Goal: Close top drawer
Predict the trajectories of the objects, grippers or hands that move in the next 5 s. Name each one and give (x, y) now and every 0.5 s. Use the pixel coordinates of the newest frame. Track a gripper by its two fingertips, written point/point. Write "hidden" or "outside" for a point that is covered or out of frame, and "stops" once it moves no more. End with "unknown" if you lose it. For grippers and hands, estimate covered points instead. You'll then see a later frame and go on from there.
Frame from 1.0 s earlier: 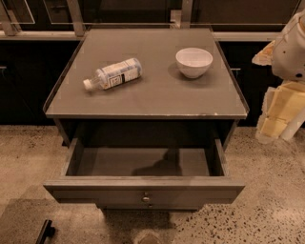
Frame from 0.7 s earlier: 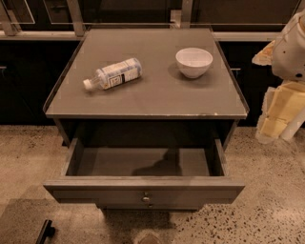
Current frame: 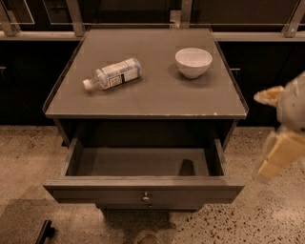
gray top drawer: (145, 171) (145, 171) (145, 171) (145, 171) (145, 171) (145, 170) (145, 168) (145, 165) (145, 159) (145, 155) (146, 152)
robot gripper with yellow fingers: (254, 97)/(257, 178) (245, 144)/(240, 209) (227, 188)/(221, 219) (223, 198)/(223, 205) (219, 207)/(219, 211) (214, 212)/(214, 216) (207, 205)/(207, 209) (202, 195)/(202, 199) (199, 178)/(199, 182) (198, 174)/(198, 177) (194, 169)/(194, 173)

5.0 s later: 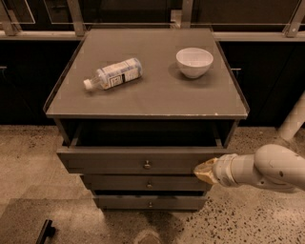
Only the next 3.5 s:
gray top drawer: (146, 152) (146, 150) (146, 148) stops
robot gripper with yellow fingers: (194, 169)/(194, 173) (186, 163)/(187, 167) (180, 161)/(180, 164) (179, 164)/(180, 168) (193, 192)/(194, 195) (206, 218)/(207, 222) stops

